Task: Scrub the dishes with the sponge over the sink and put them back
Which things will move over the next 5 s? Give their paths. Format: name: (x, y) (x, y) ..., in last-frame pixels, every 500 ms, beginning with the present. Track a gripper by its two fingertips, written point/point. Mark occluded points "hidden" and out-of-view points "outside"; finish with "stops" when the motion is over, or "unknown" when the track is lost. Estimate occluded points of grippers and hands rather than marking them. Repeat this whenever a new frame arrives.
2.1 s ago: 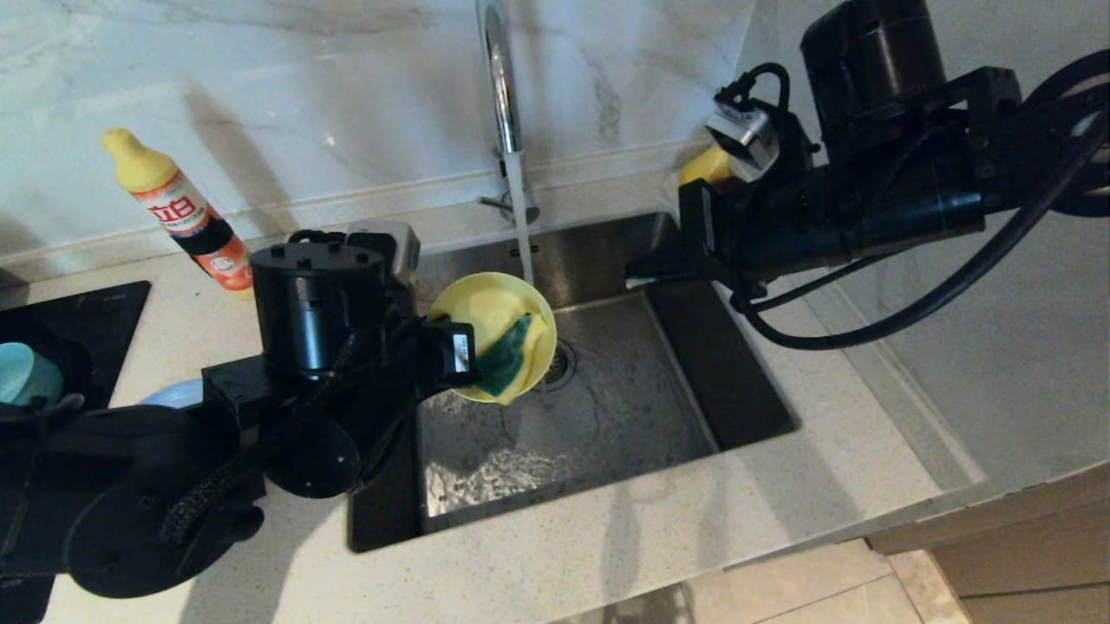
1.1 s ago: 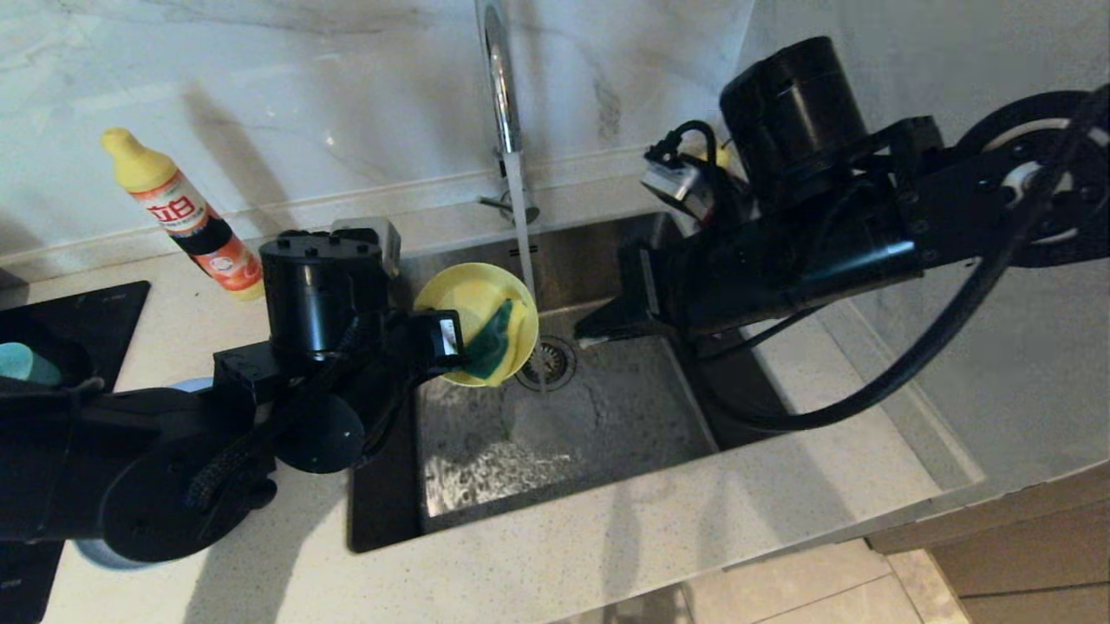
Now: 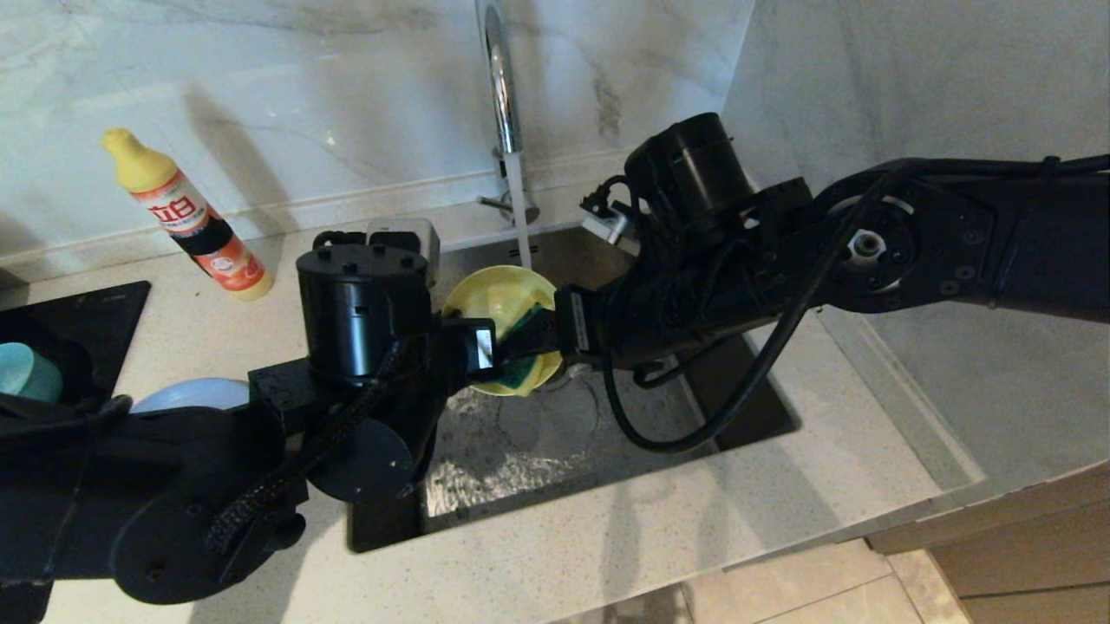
yellow bowl: (503, 331) (495, 304) (474, 289) (460, 294) (450, 308) (448, 315) (450, 328) (452, 331) (468, 341) (479, 345) (482, 350)
green and yellow sponge: (519, 348) (512, 320) (489, 303) (477, 308) (468, 322) (465, 329) (468, 341) (470, 346) (486, 355) (496, 361) (499, 366)
robot's left gripper: (454, 319)/(456, 319) (438, 297)/(440, 297) (417, 286)/(419, 285) (402, 288)/(404, 288) (392, 303)/(394, 303) (388, 309)/(390, 308) (392, 325)/(394, 324) (393, 326)/(395, 326) (411, 335)/(413, 335) (423, 337)/(425, 337) (427, 340)/(429, 340)
robot's right gripper: (476, 362)/(553, 373) (471, 360)/(556, 372) (479, 370)/(565, 381) (495, 373)/(580, 385) (500, 369)/(586, 382) (500, 366)/(588, 380) (489, 343)/(578, 357) (505, 337)/(552, 343) (510, 338)/(512, 338) (500, 350)/(502, 350) (500, 359)/(502, 359)

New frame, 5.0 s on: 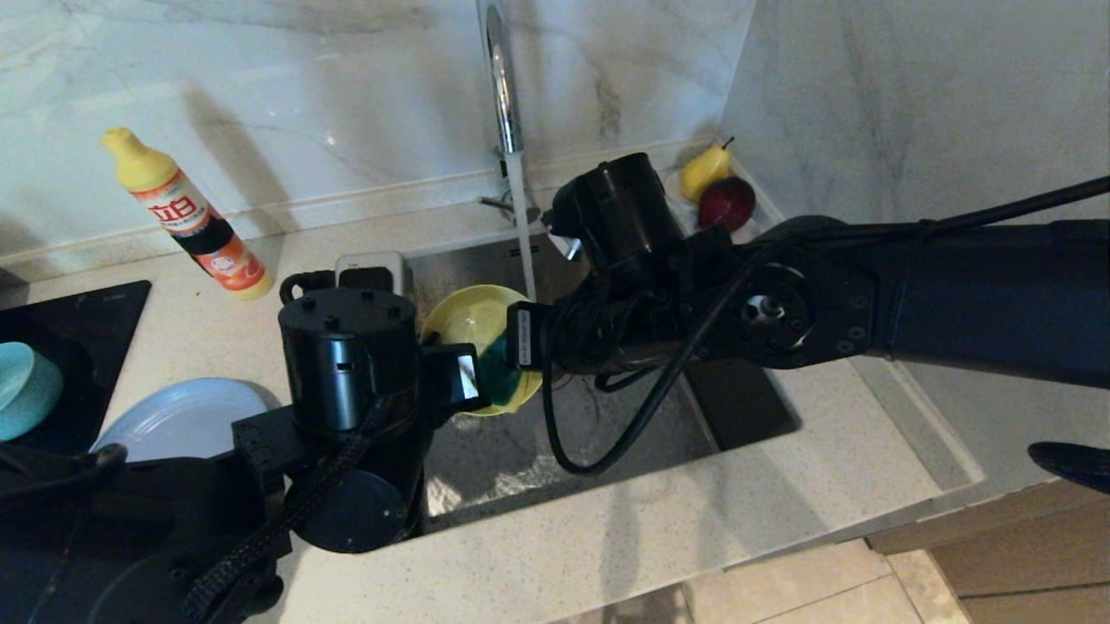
yellow bowl: (482, 350) (480, 345) (484, 348) (480, 350) (476, 346) (470, 338) (463, 330) (446, 319) (449, 319) (475, 316) (501, 298)
green and yellow sponge: (499, 366) (497, 366) (499, 369) (497, 368) (497, 365) (498, 360) (501, 355) (513, 352) (558, 367) (630, 321) (669, 293)
robot's left gripper: (427, 340)/(429, 340) (424, 333)/(426, 333) (423, 332)/(425, 332) (421, 328)/(423, 328) (420, 324)/(422, 324) (421, 323)/(423, 323) (408, 324)/(410, 324) (388, 314)/(390, 314) (392, 319)/(393, 318) (424, 319)/(426, 319) (455, 309)/(457, 308)
robot's right gripper: (500, 359)/(502, 359) (498, 365)/(500, 365) (469, 365)/(522, 368) (457, 367)/(531, 371) (471, 372)/(518, 374) (495, 374)/(497, 374) (498, 353)/(500, 353) (510, 344)/(511, 344) (561, 362)/(563, 362) (635, 315)/(637, 316) (673, 284)/(675, 285)

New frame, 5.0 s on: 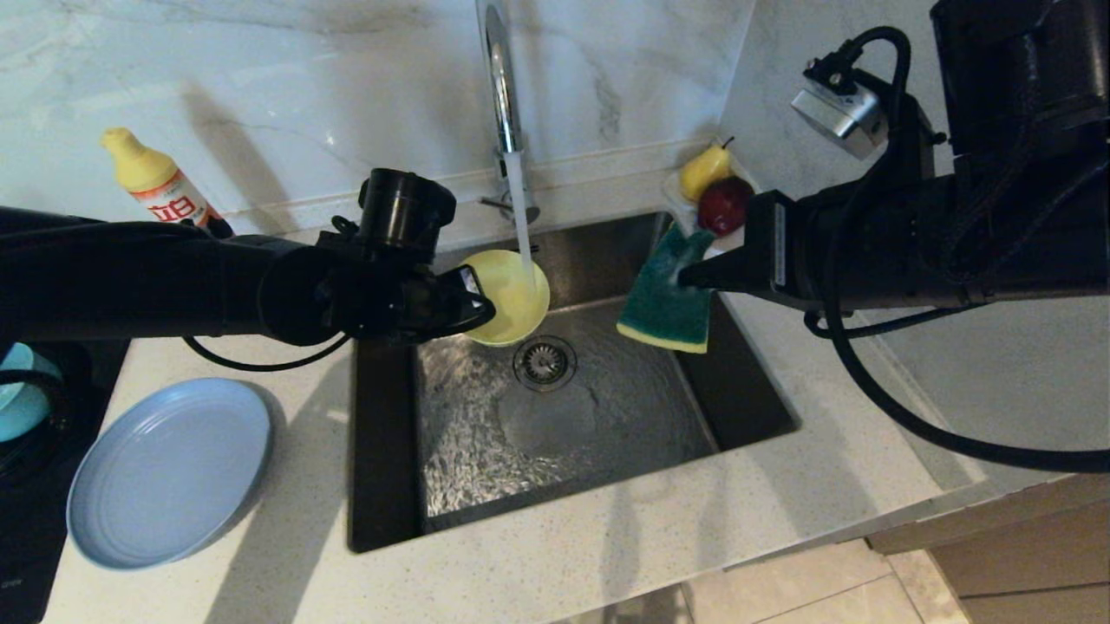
yellow bowl: (501, 298) (506, 314) (510, 329) (512, 340) (508, 341) (505, 343) (501, 345) (438, 289) (406, 255) (407, 257) (419, 259)
green and yellow sponge: (669, 293) (676, 294) (683, 296) (689, 301) (694, 314) (698, 313) (702, 312) (704, 326) stops
robot's left gripper: (455, 309)/(457, 308) (471, 310)/(473, 310) (473, 339)/(475, 338) (471, 361)/(472, 361) (467, 354)/(468, 354) (478, 340)/(479, 339) (456, 353)/(457, 352) (387, 286)/(389, 286) (352, 249)/(354, 249) (352, 244)/(354, 244) (362, 240)/(364, 241)
robot's right gripper: (673, 284)/(675, 285) (692, 280)/(693, 280) (690, 282)/(691, 283) (693, 290)/(695, 290) (697, 304)/(699, 305) (703, 303)/(705, 304) (706, 302)/(708, 302) (708, 317)/(709, 317) stops

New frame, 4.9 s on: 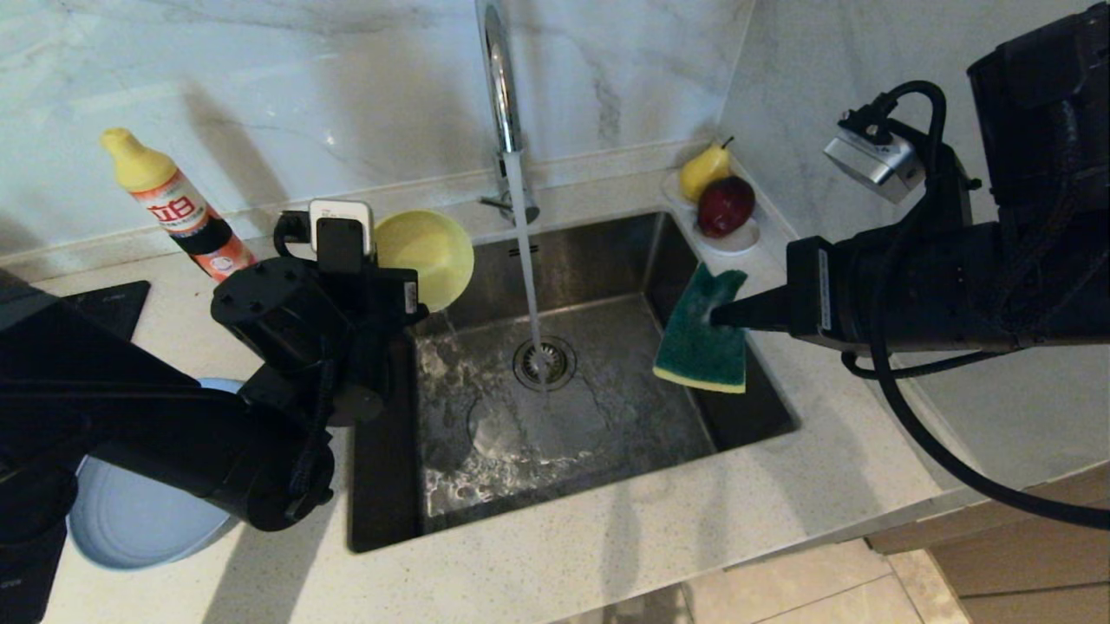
yellow bowl: (420, 263) (416, 231) (416, 249) (415, 272) (386, 286) (278, 278) (176, 281) (114, 349) (53, 417) (4, 472) (5, 477)
green and yellow sponge: (704, 333) (703, 333) (713, 346) (724, 360) (741, 377) (776, 400) (806, 420) (805, 424) stops
robot's left gripper: (363, 245)/(365, 245) (357, 210)/(359, 210) (346, 188)/(347, 188) (351, 240)/(352, 240) (368, 299)/(369, 298) (296, 314)/(298, 313) (103, 319)/(105, 317) outside outside outside outside
robot's right gripper: (707, 324)/(709, 324) (706, 324)/(707, 324) (702, 321)/(704, 322) (718, 329)/(720, 329) (742, 377)/(743, 378) (770, 403)/(771, 403) (811, 410)/(813, 410) (815, 416)/(816, 416) (807, 420)/(808, 420) stops

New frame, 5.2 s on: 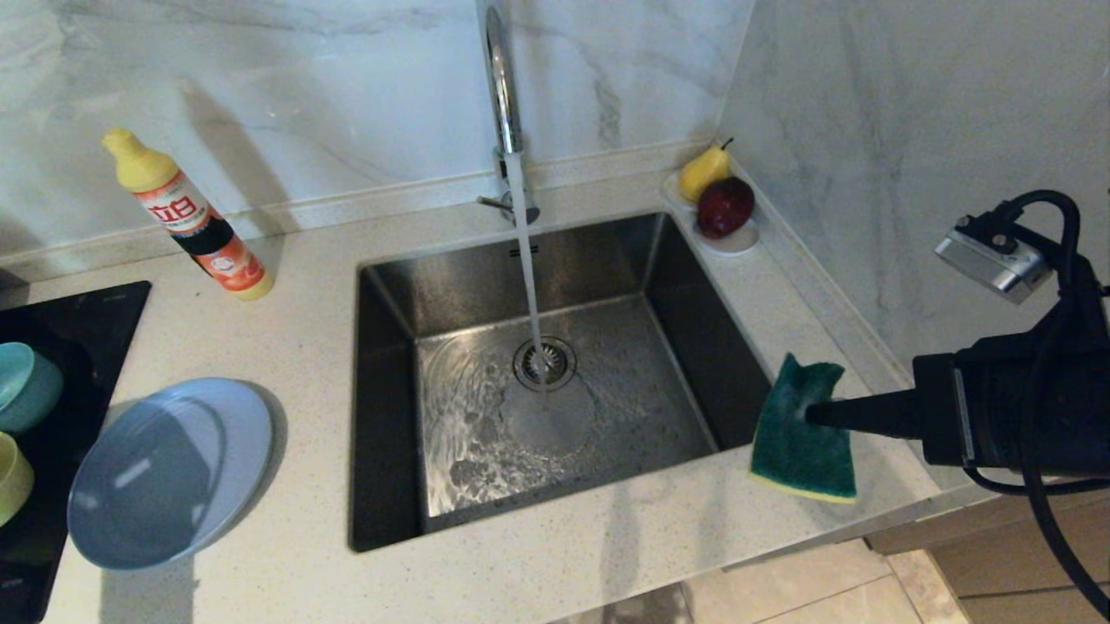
green and yellow sponge: (803, 432) (806, 438) (808, 444) (807, 449) (810, 465) (805, 480) (802, 484) stops
robot's left gripper: outside outside outside outside outside/(12, 491) (26, 557)/(89, 508) (15, 574)/(103, 512) (32, 592)/(124, 527) (53, 575)/(141, 507) (66, 566)/(149, 499) (91, 546)/(133, 514)
robot's right gripper: (806, 422)/(807, 422) (808, 426)/(810, 426) (811, 433)/(812, 433) (809, 438)/(811, 438) (811, 453)/(812, 453) (806, 473)/(808, 474) (804, 475)/(805, 475) (799, 471)/(801, 471) (799, 475)/(801, 475) (801, 476)/(803, 476) (792, 469)/(794, 469)

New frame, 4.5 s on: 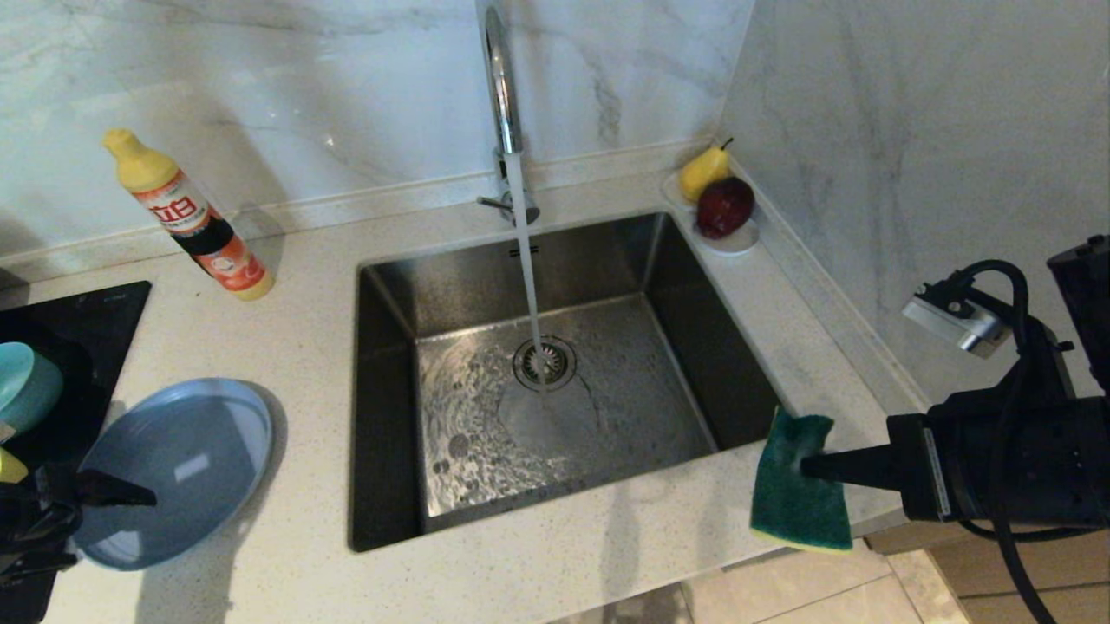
green and yellow sponge: (800, 484) (793, 483) (786, 482) (773, 475) (776, 463) (795, 445) (805, 449) (819, 458) (824, 463) (831, 474) (840, 486)
blue plate: (170, 473) (182, 471) (194, 470) (195, 397) (292, 339) (420, 314) (498, 324) (544, 343) (550, 359) (480, 331) (440, 268)
robot's left gripper: (66, 564)/(150, 498) (93, 546)/(132, 516) (109, 524)/(110, 523) (90, 442)/(91, 441) (202, 372)/(204, 371) (347, 340)/(348, 339) (424, 349)/(425, 349) (473, 361)/(474, 360) (476, 374)/(477, 373) (402, 336)/(403, 336) (353, 282)/(354, 281)
robot's right gripper: (801, 475)/(803, 475) (792, 470)/(793, 470) (788, 475)/(790, 475) (776, 471)/(777, 471) (777, 452)/(778, 452) (798, 433)/(800, 433) (807, 441)/(809, 441) (824, 450)/(825, 450) (827, 453)/(828, 453) (831, 461)/(832, 461) (850, 494)/(851, 494)

